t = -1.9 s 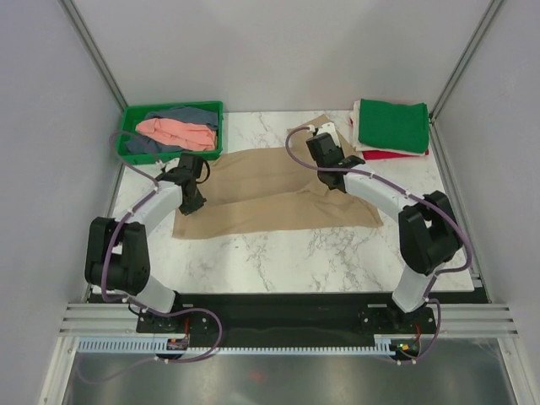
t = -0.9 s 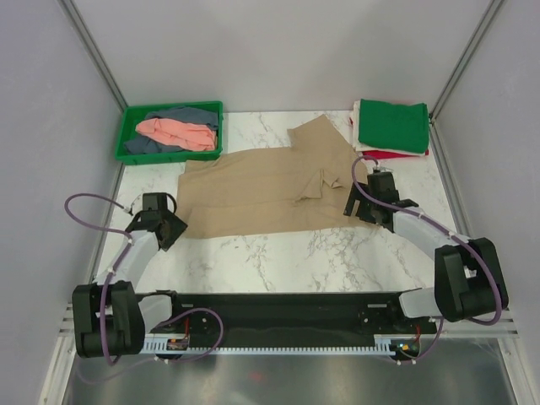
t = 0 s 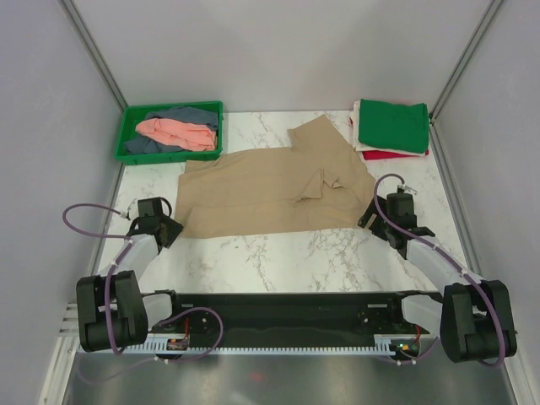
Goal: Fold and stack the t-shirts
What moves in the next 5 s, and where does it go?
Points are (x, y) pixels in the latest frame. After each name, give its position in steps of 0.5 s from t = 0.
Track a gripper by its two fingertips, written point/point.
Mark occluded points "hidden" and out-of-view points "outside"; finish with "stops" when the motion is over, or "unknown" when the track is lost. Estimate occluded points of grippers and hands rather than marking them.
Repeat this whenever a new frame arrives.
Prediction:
tan t-shirt: (283, 188) (283, 188) (278, 163) (279, 192) (280, 207) (280, 213) (280, 213) (280, 213) (280, 213) (280, 213) (277, 217)
robot's left gripper: (174, 236)/(179, 229) (177, 231)/(177, 231) (154, 166)/(154, 166) (156, 197)/(156, 197) (170, 236)/(171, 233) (149, 229)/(159, 209) (161, 222)/(176, 207) (165, 218)/(180, 205) (166, 217)/(180, 205) (164, 215)/(175, 204) (157, 194)/(165, 184)
robot's right gripper: (360, 220)/(382, 231) (366, 221)/(373, 224) (375, 145)/(375, 145) (378, 189)/(378, 189) (381, 231)/(381, 231) (374, 219)/(394, 236) (321, 148)/(344, 153) (308, 126)/(327, 127) (315, 130)/(321, 130) (320, 132)/(320, 132) (330, 140)/(330, 140)

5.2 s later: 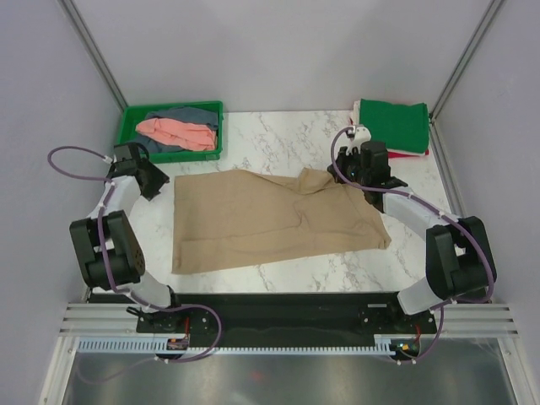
tan t-shirt: (276, 219) (276, 219) (276, 219) (276, 219) (276, 219) (277, 221) (281, 227) (282, 229) (283, 230) (280, 229) (266, 224)
robot's left gripper: (159, 191)/(167, 181) (168, 186)/(178, 176) (170, 184)/(179, 174) (175, 178)/(179, 173) (179, 176)/(179, 176) (179, 183)/(179, 183) (174, 204)/(174, 204) (168, 201)/(168, 201) (168, 215)/(170, 211) (167, 215)/(175, 204) (204, 218)/(213, 212)
robot's right gripper: (329, 167)/(329, 167) (326, 164)/(326, 164) (325, 162)/(325, 162) (326, 163)/(326, 163) (329, 163)/(329, 163) (349, 167)/(349, 167) (366, 184)/(366, 184) (374, 193)/(374, 193) (377, 209)/(383, 213) (364, 216)/(379, 227) (329, 213)/(348, 222)

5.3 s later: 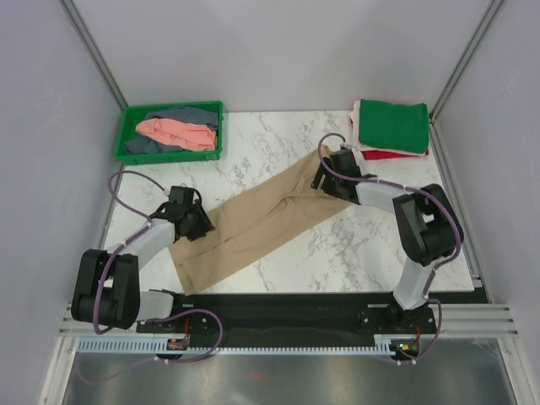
tan t-shirt: (257, 221) (263, 208) (271, 203) (274, 201) (274, 201) (274, 201) (274, 201) (274, 201) (275, 203) (276, 196) (275, 182)
robot's left gripper: (205, 233)/(213, 228) (227, 249)/(235, 244) (262, 253)/(270, 249) (259, 228)/(268, 225) (232, 254)/(240, 251) (226, 267)/(235, 264) (225, 273)/(234, 270) (229, 275)/(237, 272) (239, 278)/(239, 278) (249, 265)/(249, 265) (237, 214)/(237, 214)
robot's right gripper: (313, 185)/(332, 192) (286, 144)/(305, 149) (272, 132)/(290, 135) (271, 131)/(290, 132) (292, 199)/(316, 198) (311, 276)/(327, 277) (305, 280)/(310, 281) (307, 279)/(308, 279) (310, 280)/(310, 280) (312, 261)/(312, 261) (311, 207)/(311, 207)

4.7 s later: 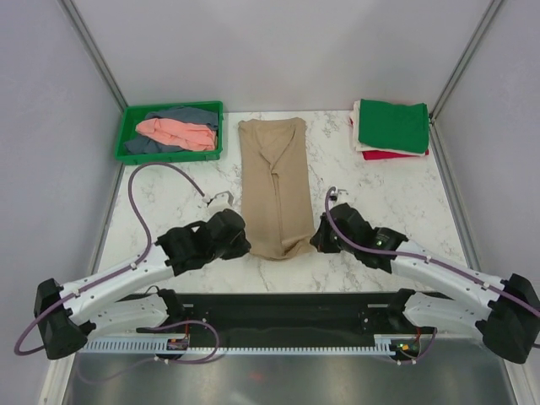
tan t-shirt: (276, 189) (275, 177) (275, 174) (275, 174) (275, 174) (275, 174) (275, 174) (276, 179) (280, 197) (280, 209) (278, 212)
robot's left gripper: (248, 244)/(248, 244) (236, 201)/(236, 201) (241, 180)/(241, 180) (234, 156)/(242, 152) (229, 190)/(237, 187) (232, 228)/(240, 224) (236, 225)/(244, 221) (244, 223)/(244, 223) (253, 242)/(253, 242) (244, 236)/(244, 236) (238, 215)/(238, 215)
robot's right gripper: (312, 241)/(312, 241) (310, 194)/(310, 194) (304, 181)/(304, 181) (295, 153)/(311, 156) (307, 193)/(324, 196) (304, 222)/(311, 224) (306, 224)/(308, 225) (307, 225)/(307, 225) (322, 238)/(322, 238) (328, 228)/(328, 228) (322, 213)/(322, 213)

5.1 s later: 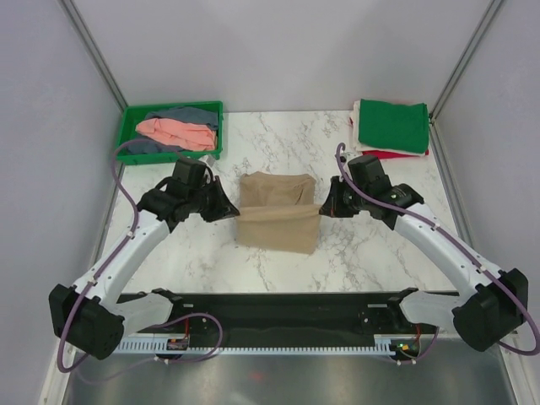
tan t-shirt: (278, 213) (276, 207) (275, 200) (274, 200) (292, 192) (358, 159) (366, 123) (375, 112) (382, 108) (389, 117) (391, 117)
robot's left gripper: (237, 212)/(237, 212) (240, 167)/(243, 165) (242, 166)/(253, 159) (208, 210)/(220, 206) (196, 221)/(210, 219) (198, 222)/(210, 219) (198, 222)/(210, 219) (199, 222)/(211, 220) stops
robot's right gripper: (322, 212)/(322, 212) (309, 172)/(310, 172) (307, 180)/(330, 186) (297, 178)/(314, 183) (307, 186)/(307, 186) (358, 132)/(358, 132) (383, 89)/(383, 89) (385, 80)/(385, 80) (399, 74)/(399, 74) (413, 81)/(413, 81) (415, 103)/(421, 105)

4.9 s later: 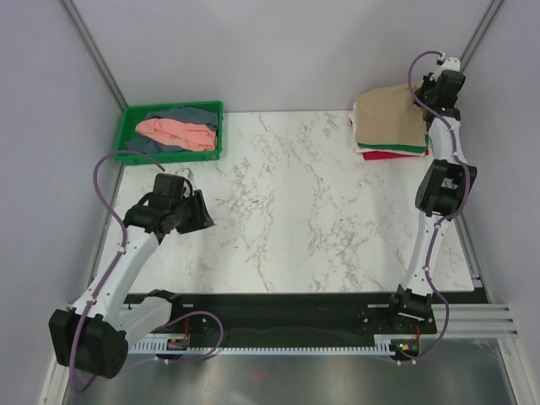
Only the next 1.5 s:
robot's right gripper: (419, 92)/(419, 92) (417, 95)/(439, 102) (451, 52)/(475, 71) (279, 201)/(303, 197)

